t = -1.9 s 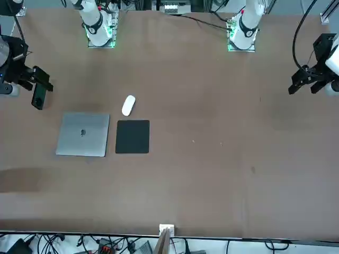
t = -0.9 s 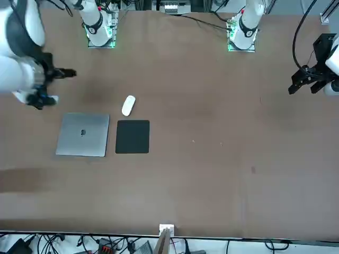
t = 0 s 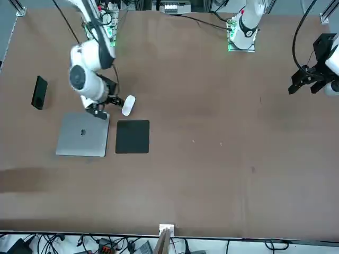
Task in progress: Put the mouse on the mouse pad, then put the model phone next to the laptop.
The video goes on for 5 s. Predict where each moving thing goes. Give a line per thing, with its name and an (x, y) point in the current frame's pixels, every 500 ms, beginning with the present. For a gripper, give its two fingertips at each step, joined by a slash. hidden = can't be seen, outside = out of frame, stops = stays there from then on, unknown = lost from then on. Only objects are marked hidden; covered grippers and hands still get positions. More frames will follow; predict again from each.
white computer mouse: (129, 105) (129, 105) (129, 105) (129, 105) (129, 105) (129, 105) (128, 106) (127, 110) (129, 123) (132, 136) (132, 137)
left gripper: (124, 104)/(114, 102) (132, 108)/(120, 106) (135, 108)/(122, 105) (135, 107)/(123, 105) (135, 107)/(123, 105) (135, 107)/(124, 105) (135, 108)/(124, 106) (134, 110)/(122, 109) (136, 122)/(124, 121) (139, 134)/(128, 134) (139, 134)/(127, 134)

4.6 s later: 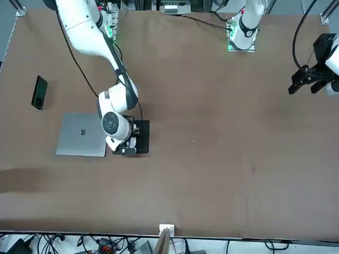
dark green model phone: (39, 93) (39, 93) (39, 93) hidden (39, 93) (39, 93) (40, 93) (40, 93) (39, 94) (37, 108) (46, 124)
left gripper: (139, 134)/(128, 134) (139, 134)/(127, 134) (126, 131)/(113, 131) (75, 113)/(70, 117) (45, 93)/(41, 95) (46, 92)/(41, 92) (47, 92)/(42, 90) (48, 91)/(43, 87) (45, 93)/(41, 88) (42, 104)/(39, 102) (51, 122)/(48, 120)

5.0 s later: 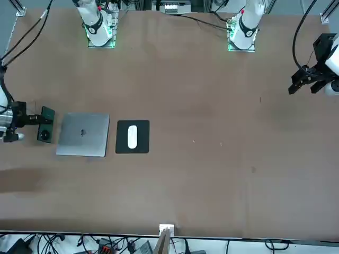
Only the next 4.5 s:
dark green model phone: (46, 124) (49, 130) (50, 130) (52, 131) (52, 132) stops
left gripper: (51, 122)/(48, 120) (55, 128)/(51, 125) (56, 128)/(52, 126) (58, 128)/(54, 126) (58, 130)/(54, 128) (57, 130)/(53, 128) (46, 126)/(43, 125) (24, 117)/(23, 119) (49, 117)/(35, 120) (63, 105)/(44, 108)

